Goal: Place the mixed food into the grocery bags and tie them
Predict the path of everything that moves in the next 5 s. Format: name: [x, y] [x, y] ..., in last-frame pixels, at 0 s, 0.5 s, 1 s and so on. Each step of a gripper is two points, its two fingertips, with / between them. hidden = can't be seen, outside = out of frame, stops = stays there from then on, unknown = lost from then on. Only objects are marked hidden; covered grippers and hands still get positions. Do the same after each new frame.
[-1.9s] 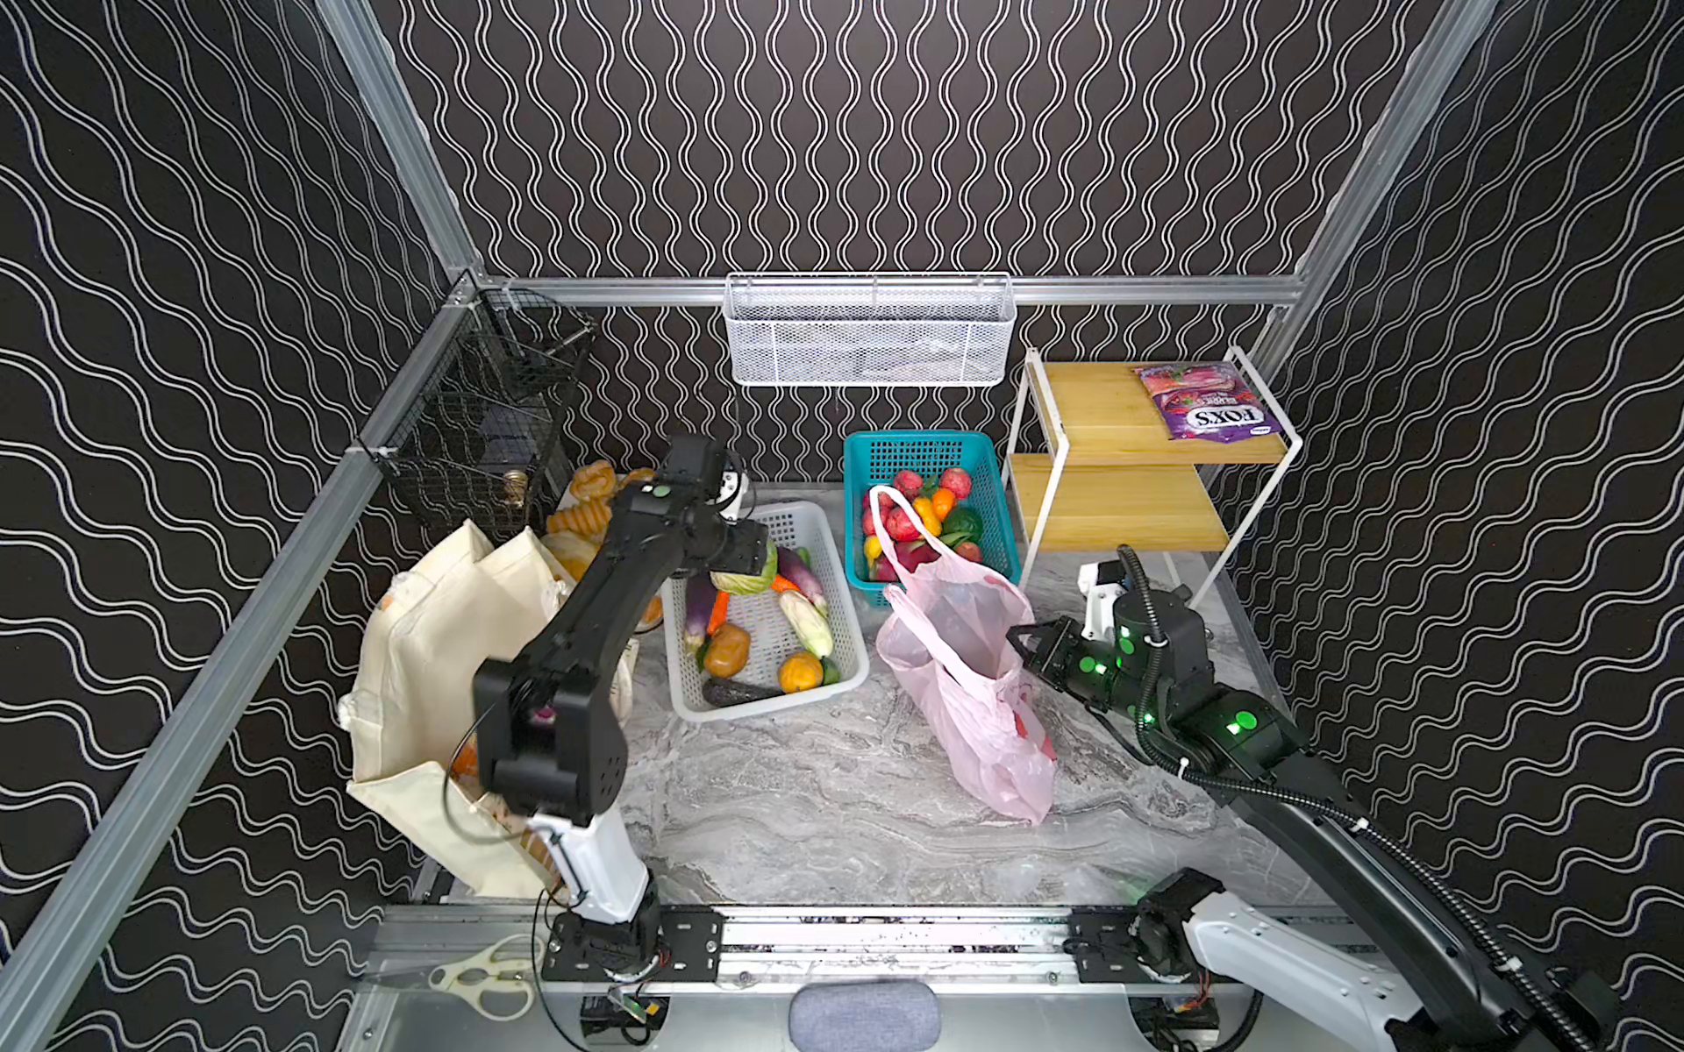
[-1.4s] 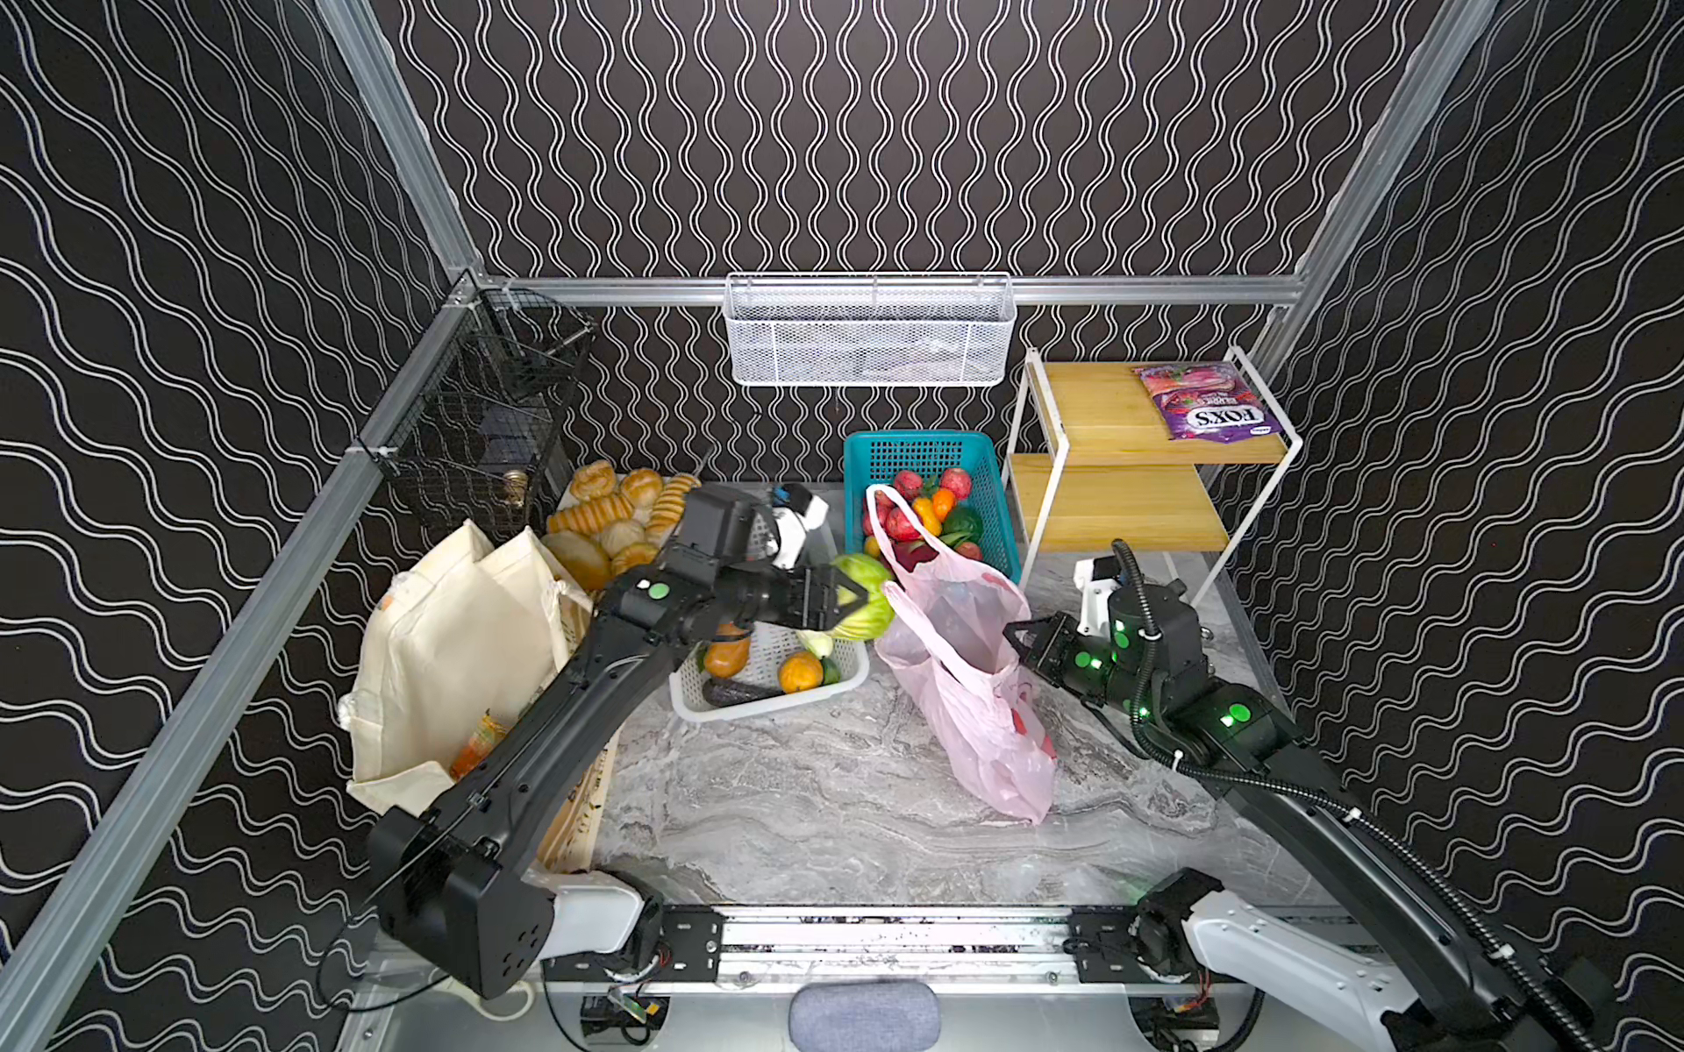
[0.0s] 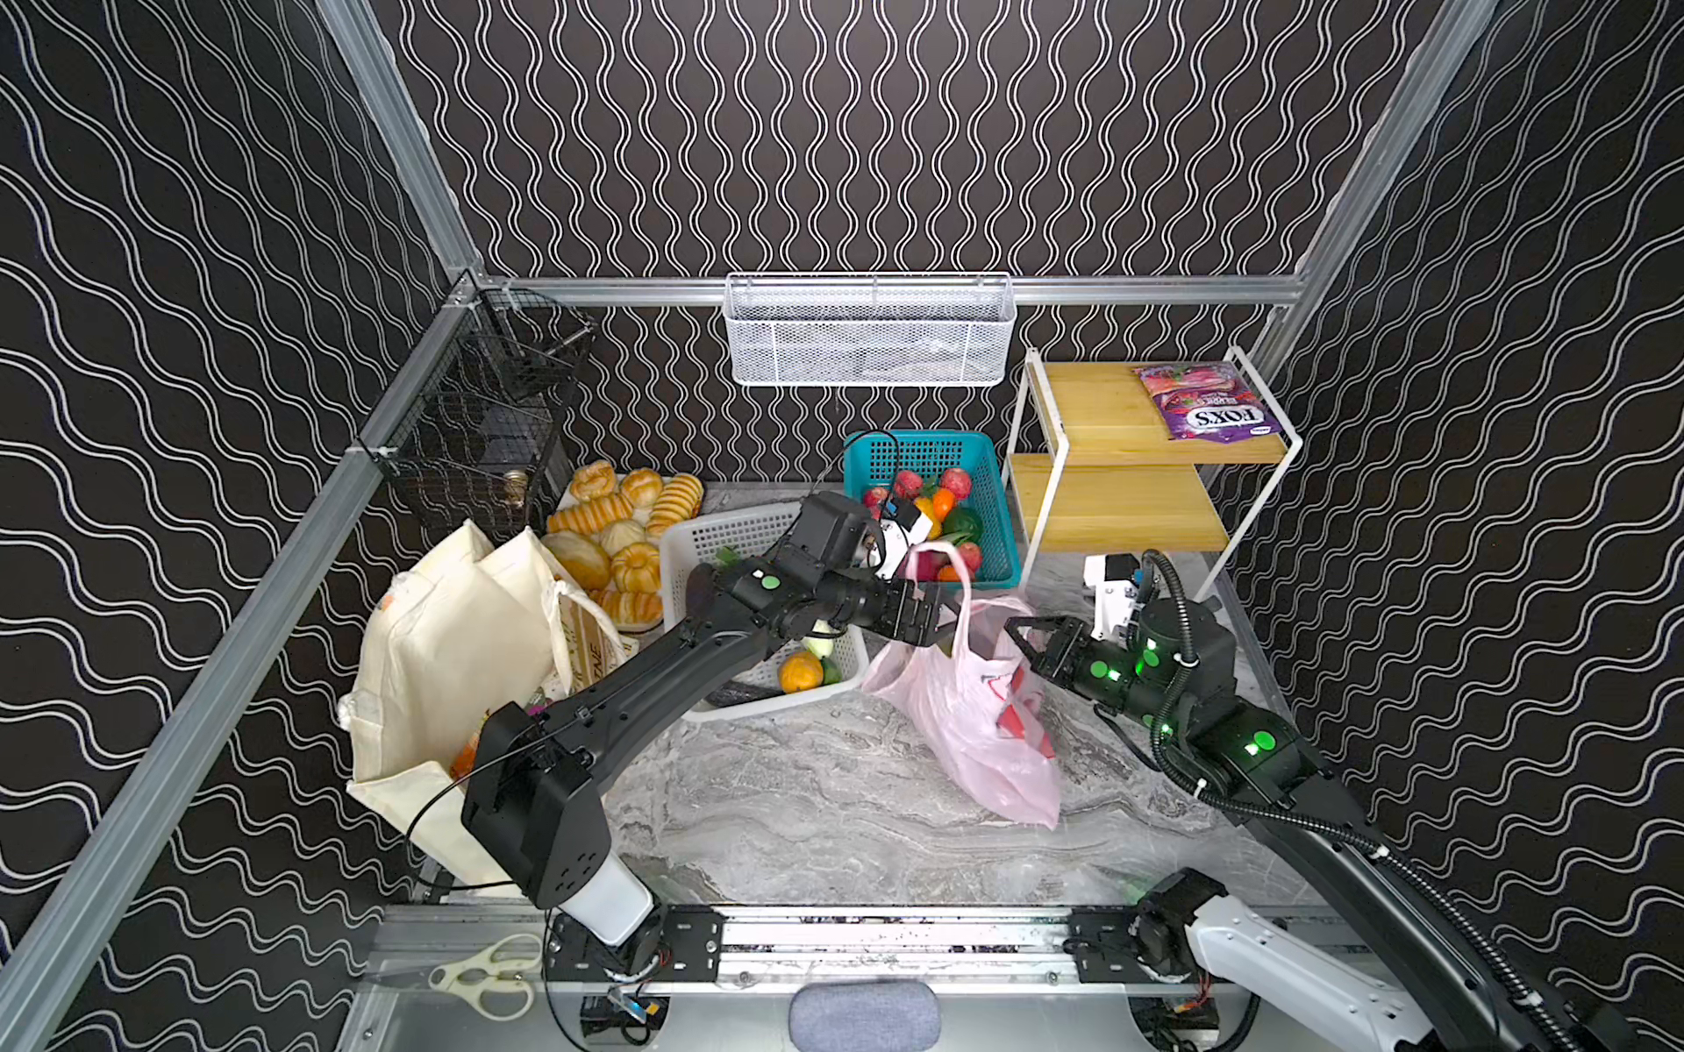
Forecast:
brown potato: hidden hidden [724, 650] [724, 650] [727, 655] [737, 647] [779, 616] [860, 665] [895, 626] [930, 637] [932, 621]
robot's left gripper: [916, 603]/[965, 618] [891, 572]/[939, 591] [753, 584]/[810, 581] [718, 623]/[768, 629] [713, 640]/[755, 650] [723, 637]/[756, 645] [769, 605]/[801, 605] [854, 664]/[880, 661] [886, 619]/[911, 616] [937, 624]/[961, 626] [923, 621]/[951, 623]

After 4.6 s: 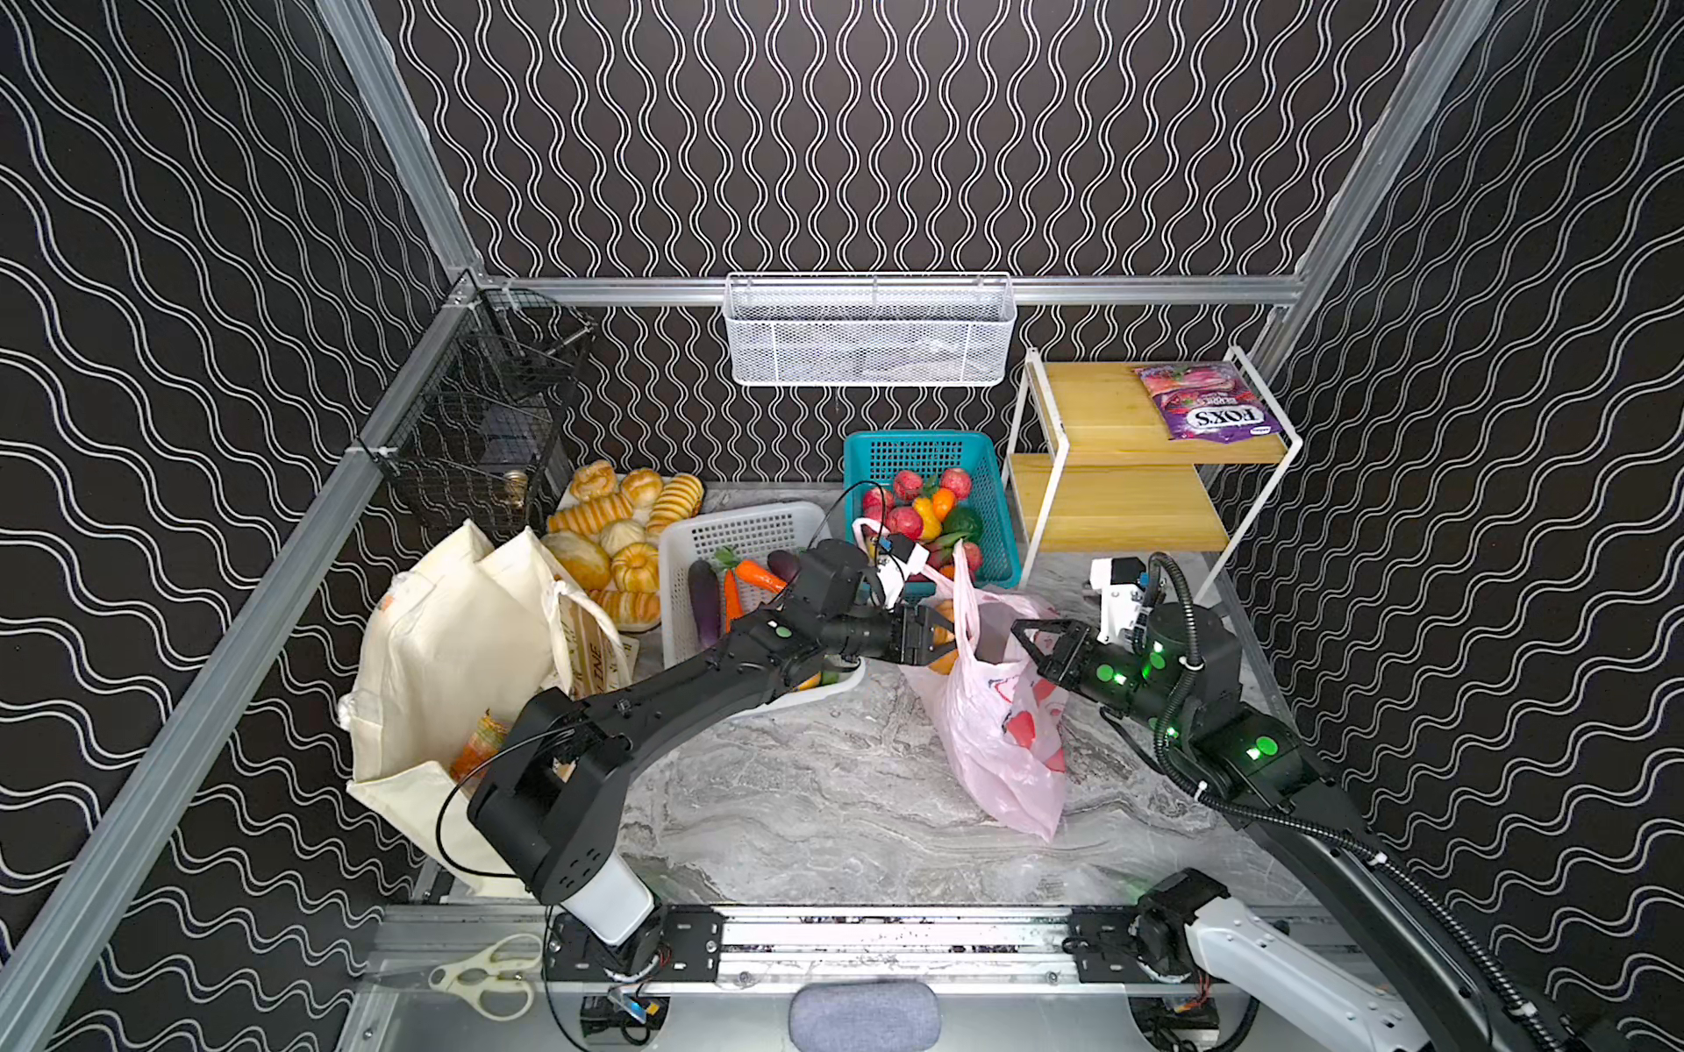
round orange vegetable: [797, 673] [797, 673] hidden hidden hidden hidden [797, 673] [799, 672] [802, 663] [828, 642] [905, 680]
robot's left gripper: [941, 632]/[964, 635] [921, 613]/[950, 615] [958, 653]/[981, 659] [968, 655]/[1001, 669] [939, 624]/[980, 647] [863, 626]/[906, 643] [766, 643]/[818, 639] [779, 674]/[822, 673] [784, 655]/[820, 656] [804, 641]/[836, 642] [892, 674]/[920, 685]
robot's right gripper: [1015, 625]/[1015, 625] [995, 643]/[995, 643] [1013, 647]/[1013, 647] [1028, 648]/[1028, 648] [1055, 647]/[1055, 647] [1057, 643]/[1057, 643] [1051, 636]/[1051, 636] stops

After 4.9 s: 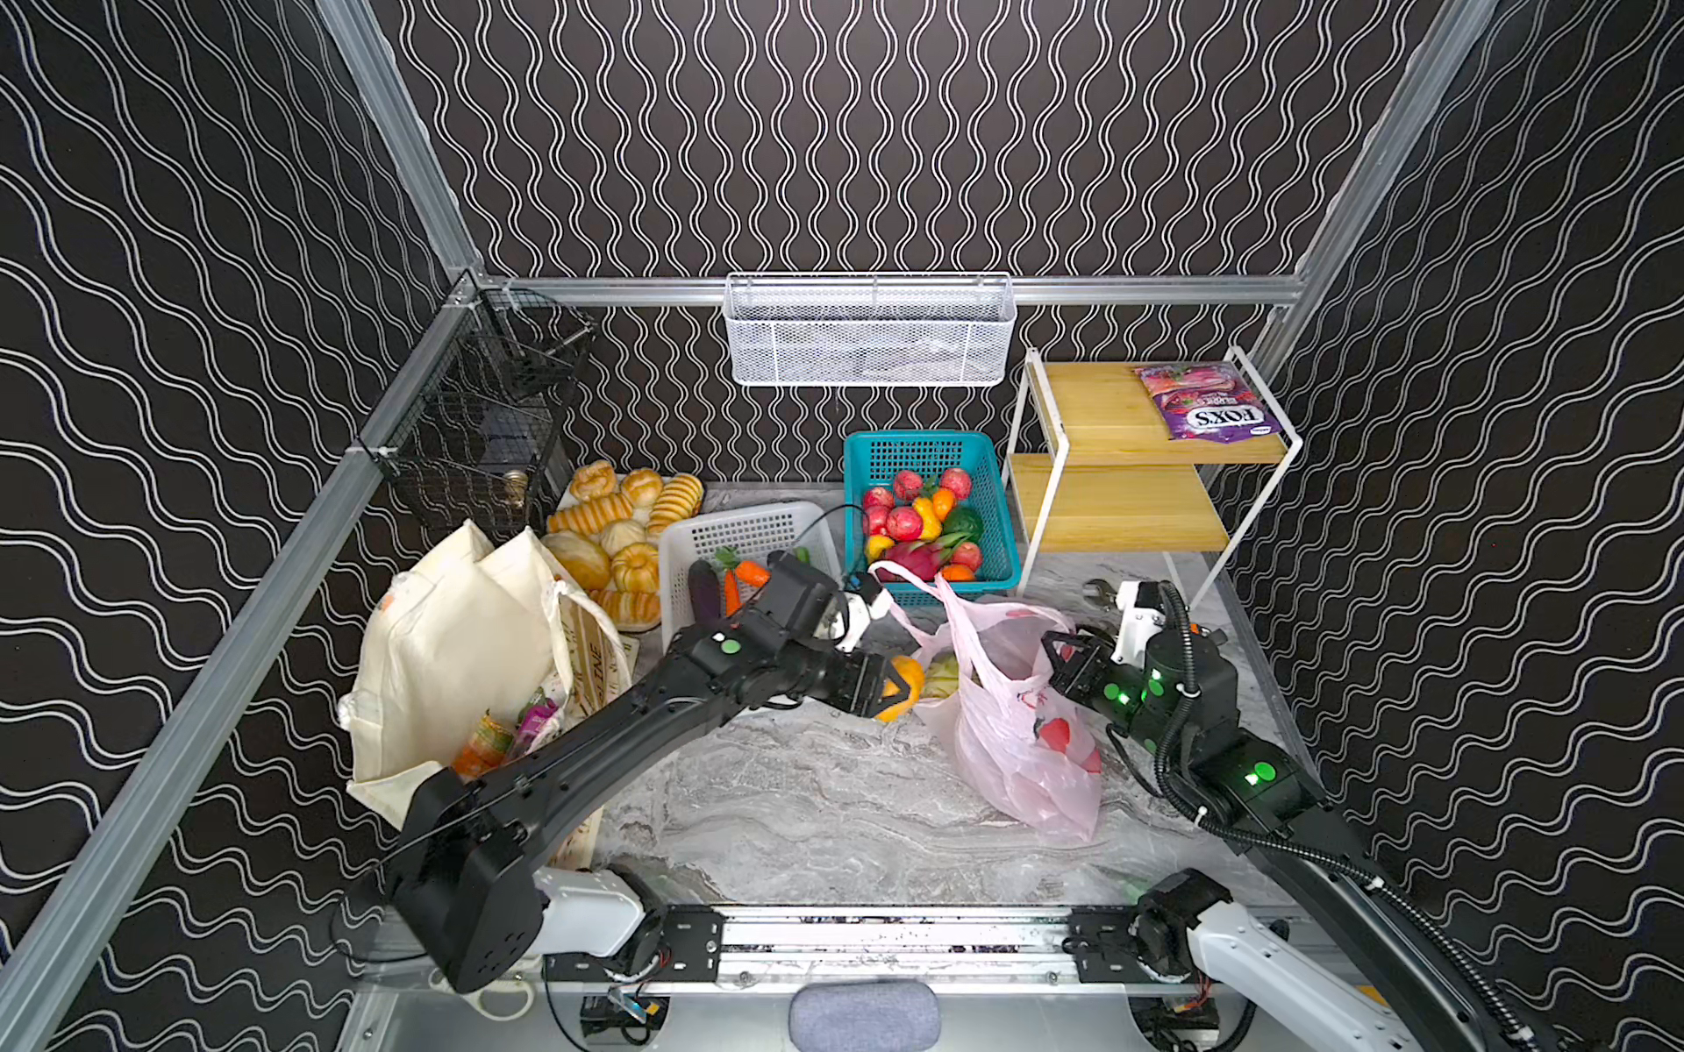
pink plastic bag: [1005, 715] [1010, 715] [1013, 715] [1007, 715] [999, 715] [995, 715] [987, 703] [951, 707] [902, 726] [910, 720] [947, 699]
round orange vegetable: [897, 686] [937, 655] [937, 679] [927, 690] [915, 698] [908, 702] hidden hidden hidden hidden hidden
robot's left gripper: [876, 681]/[904, 690] [923, 644]/[955, 660] [941, 638]/[982, 661] [930, 621]/[970, 644] [882, 577]/[937, 602] [875, 581]/[917, 595] [924, 584]/[924, 584] [950, 566]/[951, 566] stops
robot's right gripper: [1046, 635]/[1047, 635] [1041, 633]/[1041, 633] [1043, 634]/[1043, 634] [1052, 641]/[1052, 641] [1067, 642]/[1067, 642] [1065, 643]/[1066, 643] [1061, 641]/[1061, 641] [1044, 589]/[1081, 602] [1000, 621]/[1023, 597] [932, 656]/[957, 616] [950, 631]/[966, 616]

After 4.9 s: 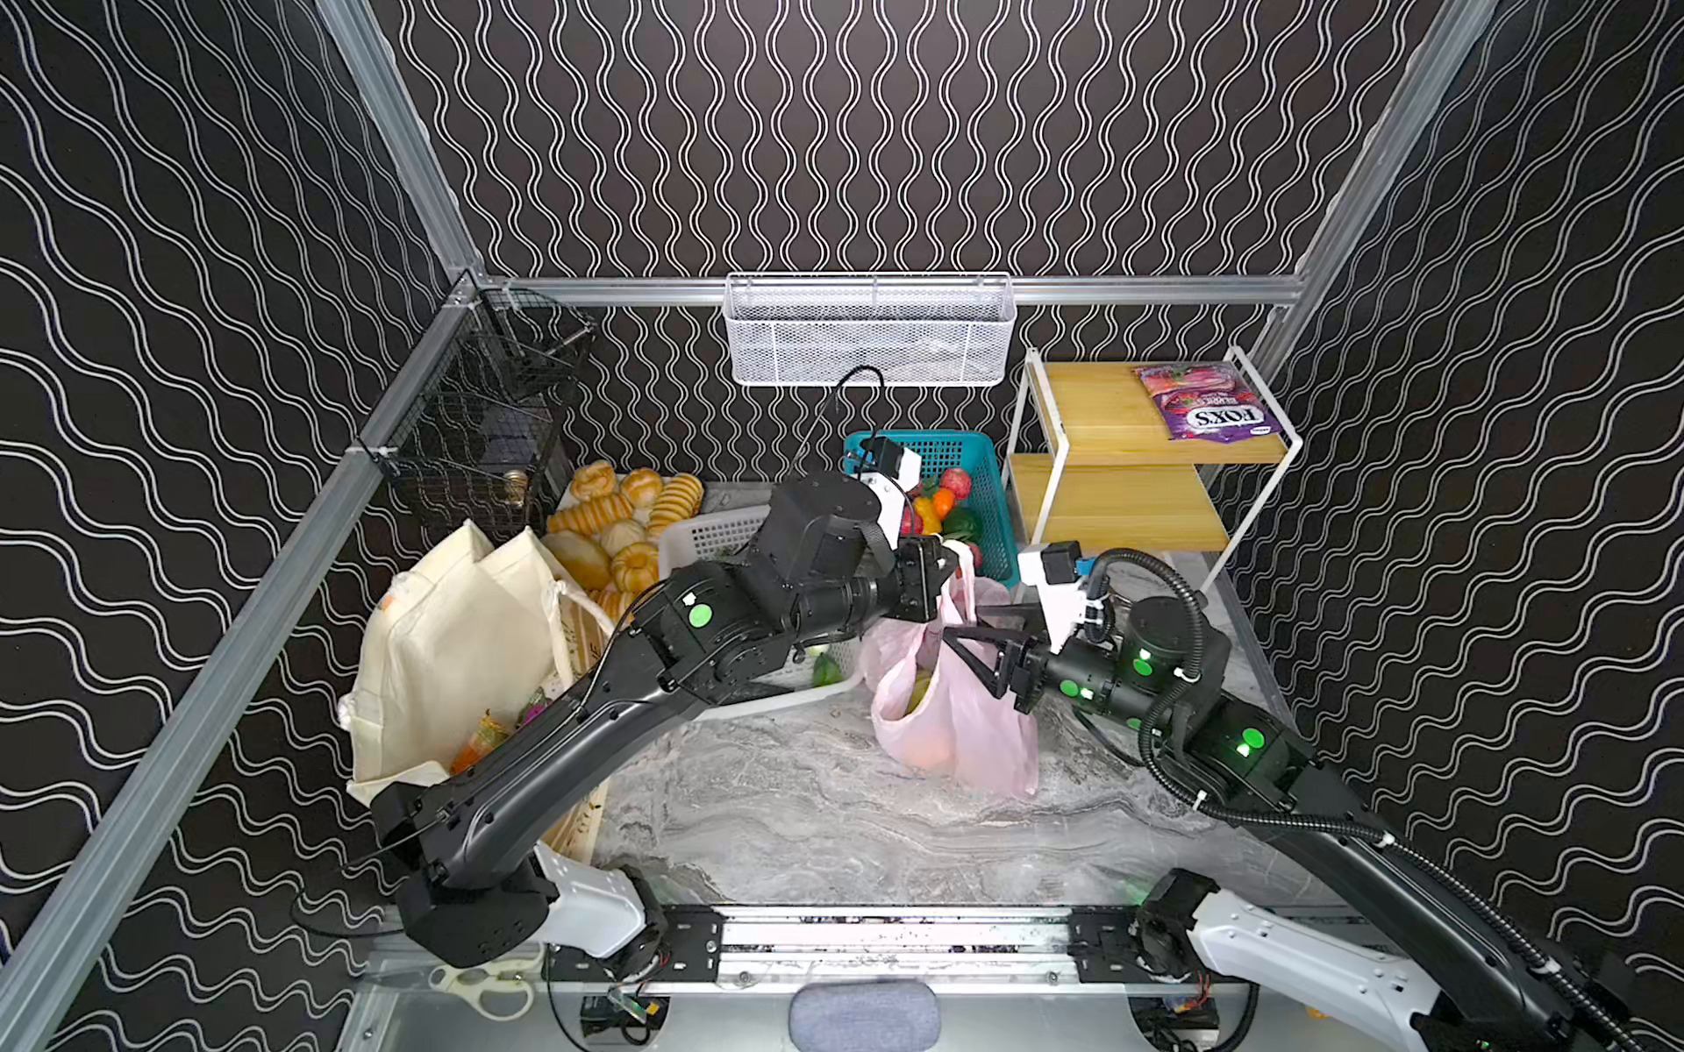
robot's left gripper: [954, 558]/[955, 558] [972, 565]/[973, 565] [956, 562]/[959, 563] [959, 566]/[971, 569] [945, 556]/[984, 567] [884, 506]/[942, 524] [880, 487]/[924, 494] [910, 481]/[929, 483] [913, 481]/[914, 481] [934, 543]/[935, 543] [970, 583]/[971, 583]
robot's right gripper: [945, 632]/[965, 613] [934, 635]/[952, 620] [965, 617]/[966, 617] [990, 609]/[990, 609] [1000, 611]/[1000, 611] [1007, 607]/[1007, 607] [1008, 605]/[1009, 605] [1007, 607]/[1007, 607] [1023, 605]/[1023, 605] [1017, 583]/[1017, 583] [968, 608]/[968, 608]

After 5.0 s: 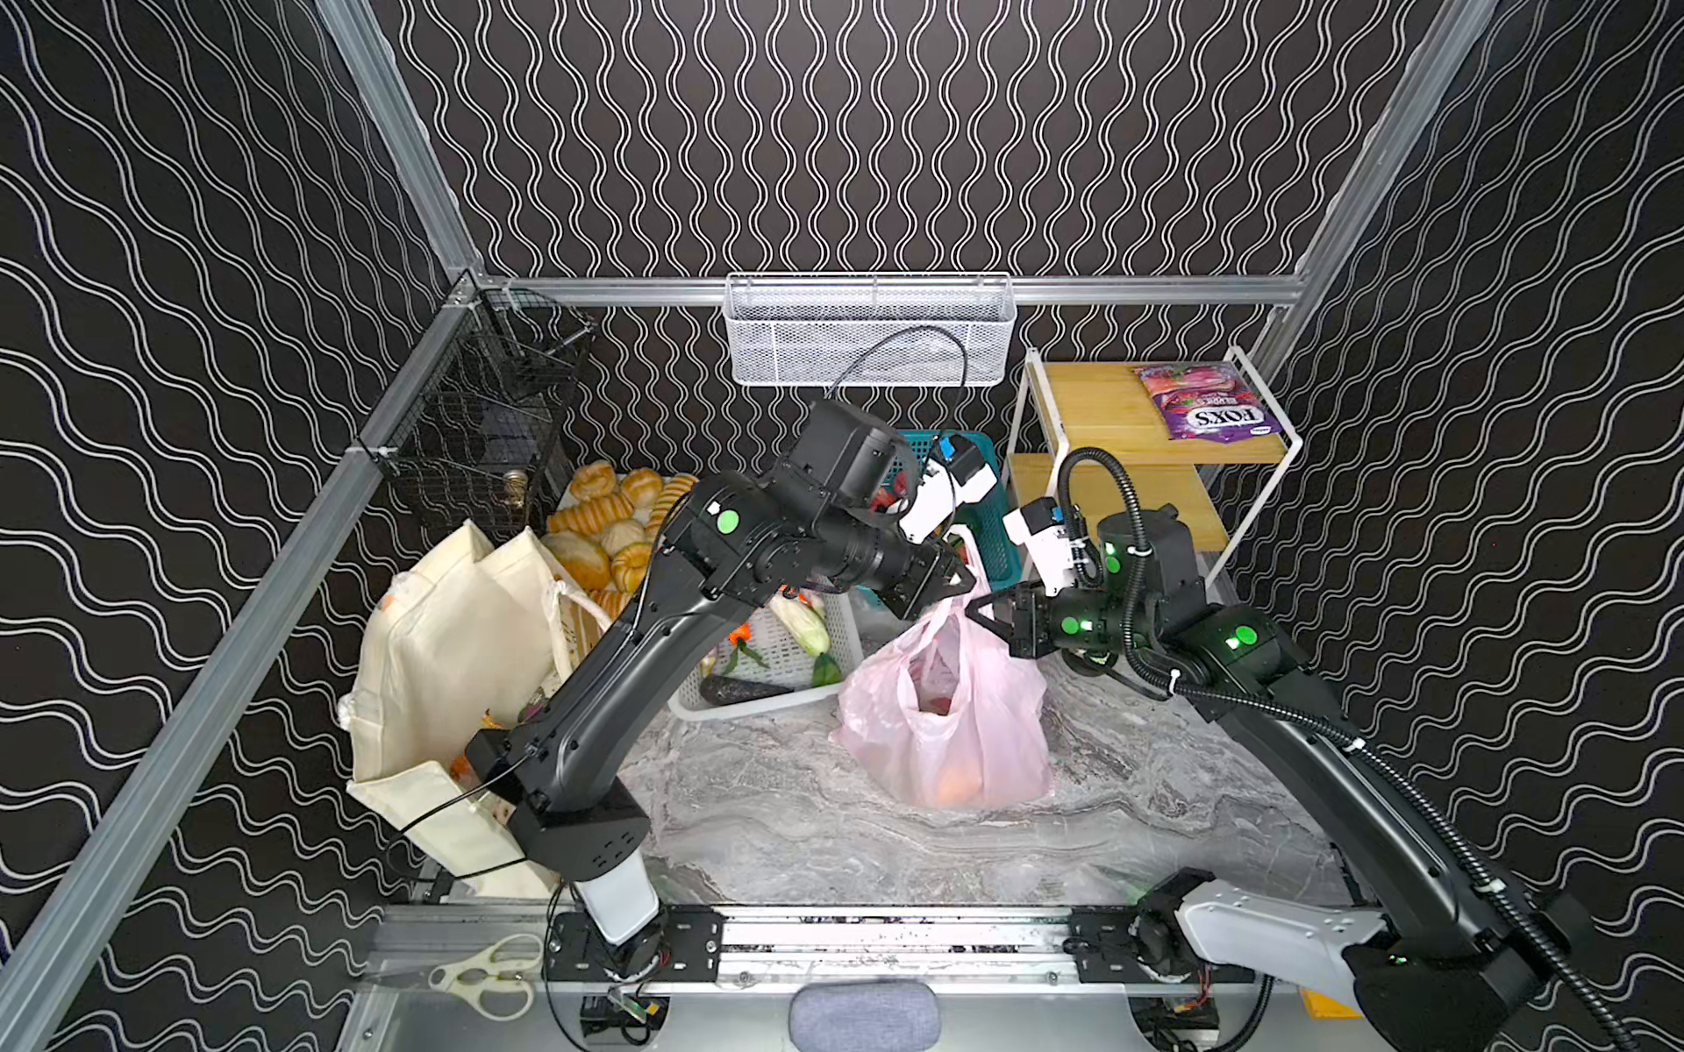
robot's left gripper: [970, 583]/[971, 583] [992, 601]/[993, 601] [994, 607]/[994, 608] [993, 628]/[993, 628] [997, 625]/[998, 625] [998, 616]/[999, 617] [987, 604]/[1005, 620] [858, 543]/[906, 563] [896, 571]/[920, 579] [915, 567]/[916, 567] [961, 603]/[961, 603]
robot's right gripper: [968, 608]/[968, 608] [948, 636]/[950, 633] [954, 678]/[970, 654] [950, 696]/[964, 654] [941, 680]/[955, 649] [942, 668]/[951, 652] [950, 659]/[951, 657] [951, 657]/[952, 655] [951, 655]/[952, 653] [963, 630]/[967, 629] [962, 630]/[974, 624]

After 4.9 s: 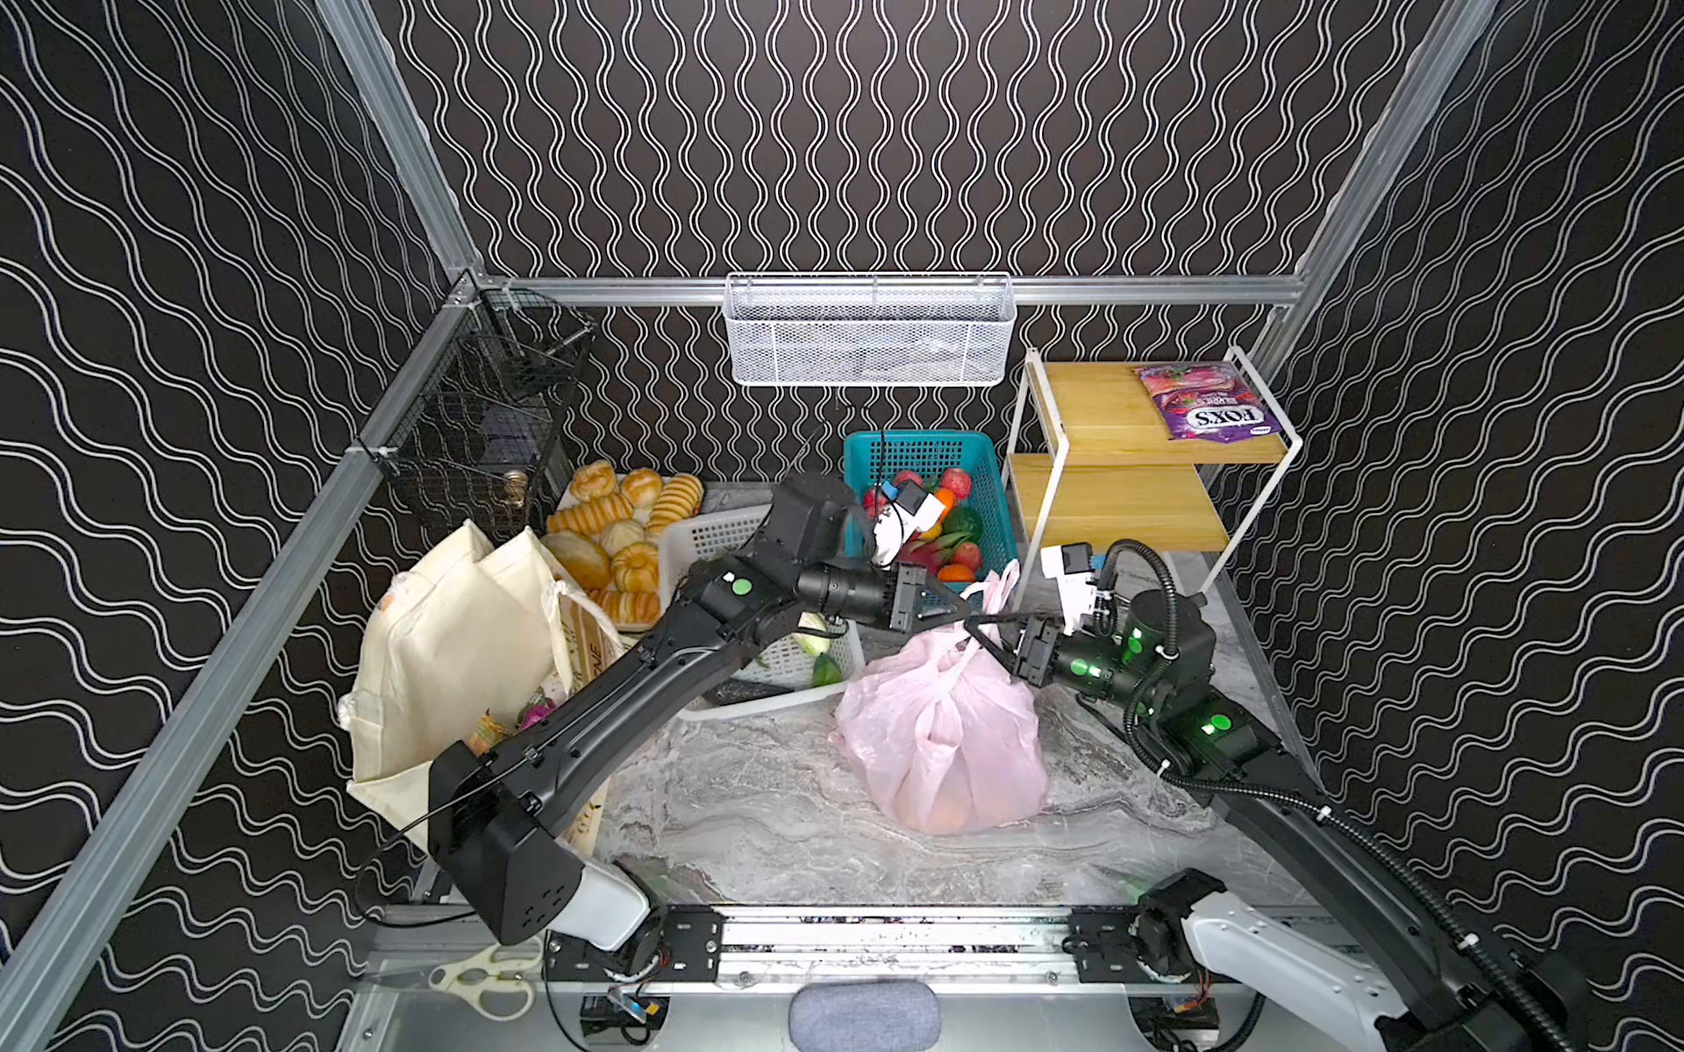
robot's left gripper: [966, 607]/[966, 607] [972, 577]/[972, 577] [967, 588]/[967, 588] [950, 604]/[950, 604] [930, 591]/[930, 591] [917, 597]/[917, 597] [912, 624]/[912, 624] [916, 700]/[916, 700] [934, 652]/[936, 652] [911, 574]/[957, 589] [929, 599]/[962, 615]
robot's right gripper: [967, 621]/[977, 619] [946, 664]/[965, 644] [949, 657]/[959, 639] [952, 640]/[960, 627] [962, 629]/[970, 625] [965, 631]/[970, 628] [973, 617]/[974, 617] [969, 620]/[971, 620] [960, 644]/[976, 638] [969, 653]/[997, 630] [979, 660]/[1011, 630]

